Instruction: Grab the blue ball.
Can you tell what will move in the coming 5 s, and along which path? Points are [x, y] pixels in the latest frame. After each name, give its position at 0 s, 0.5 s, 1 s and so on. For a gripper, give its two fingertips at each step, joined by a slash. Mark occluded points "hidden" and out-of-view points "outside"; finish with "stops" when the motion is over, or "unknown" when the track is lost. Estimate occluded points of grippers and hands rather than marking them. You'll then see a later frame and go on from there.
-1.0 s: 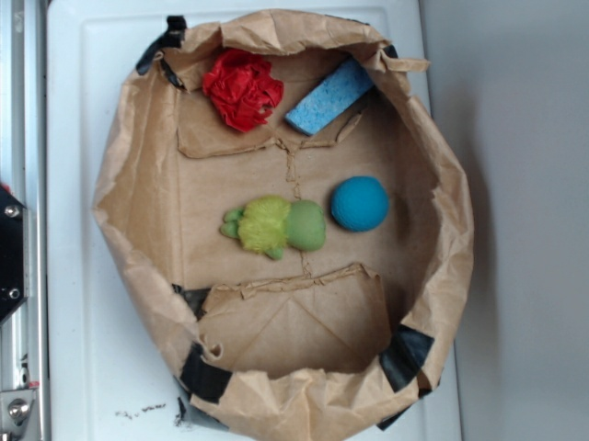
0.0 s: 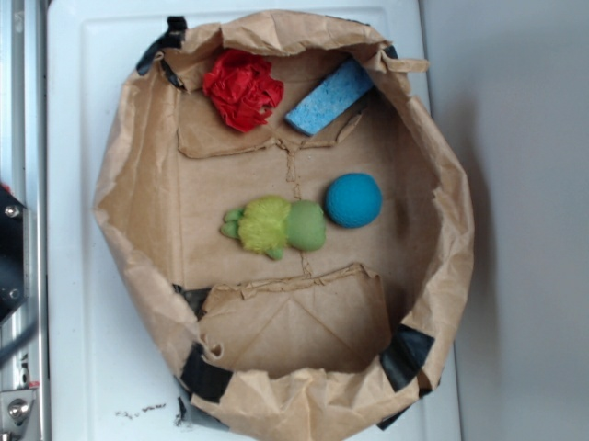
black robot gripper: outside outside [143, 280]/[115, 165] [285, 270]/[268, 158] [346, 231]/[331, 122] [380, 194]/[364, 87] [367, 208]/[353, 104] [344, 238]/[334, 142] [359, 253]/[345, 161] [355, 243]/[347, 166] [350, 230]/[350, 176]

